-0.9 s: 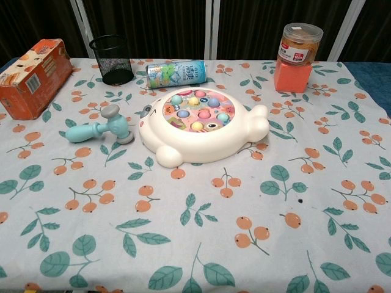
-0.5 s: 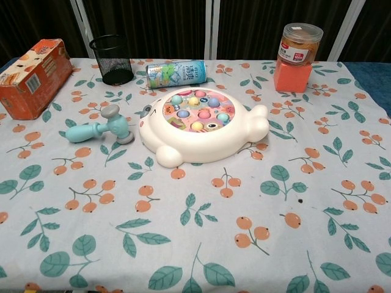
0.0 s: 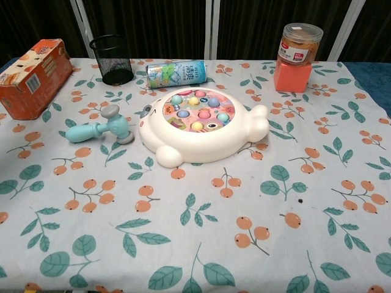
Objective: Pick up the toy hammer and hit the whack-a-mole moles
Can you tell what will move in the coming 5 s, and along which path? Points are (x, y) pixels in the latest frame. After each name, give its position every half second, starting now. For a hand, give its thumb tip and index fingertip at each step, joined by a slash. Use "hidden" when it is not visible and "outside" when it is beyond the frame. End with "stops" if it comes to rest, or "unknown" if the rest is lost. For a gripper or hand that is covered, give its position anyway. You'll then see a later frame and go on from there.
light blue toy hammer: (104, 127) (104, 127) (104, 127) (104, 127) (104, 127) (104, 127) (104, 115) (106, 79) (140, 68) (159, 76) (161, 73)
five-fingered robot hand: outside (84, 126)/(106, 93) (99, 136)/(112, 105) (101, 136)/(110, 109) (103, 134)/(109, 110) (105, 132)/(111, 109) (106, 120)/(112, 98) (109, 84)/(116, 63) (145, 72)/(152, 52) (164, 81)/(170, 62) (167, 77)/(173, 58)

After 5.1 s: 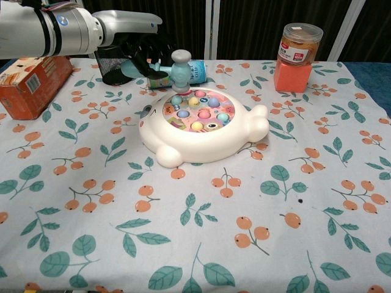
light blue toy hammer: (161, 71) (159, 76) (159, 92) (162, 93) (122, 90) (97, 110) (93, 117) (90, 124) (92, 121) (94, 117) (94, 117)
five-fingered robot hand: (167, 74)/(173, 56) (165, 81)/(172, 61) (164, 97)/(172, 76) (166, 98)/(174, 75) (126, 96)/(132, 72) (101, 115)/(109, 93) (98, 122)/(105, 101) (94, 131)/(104, 110) (94, 127)/(104, 105) (92, 122)/(103, 92) (78, 100)/(95, 61)

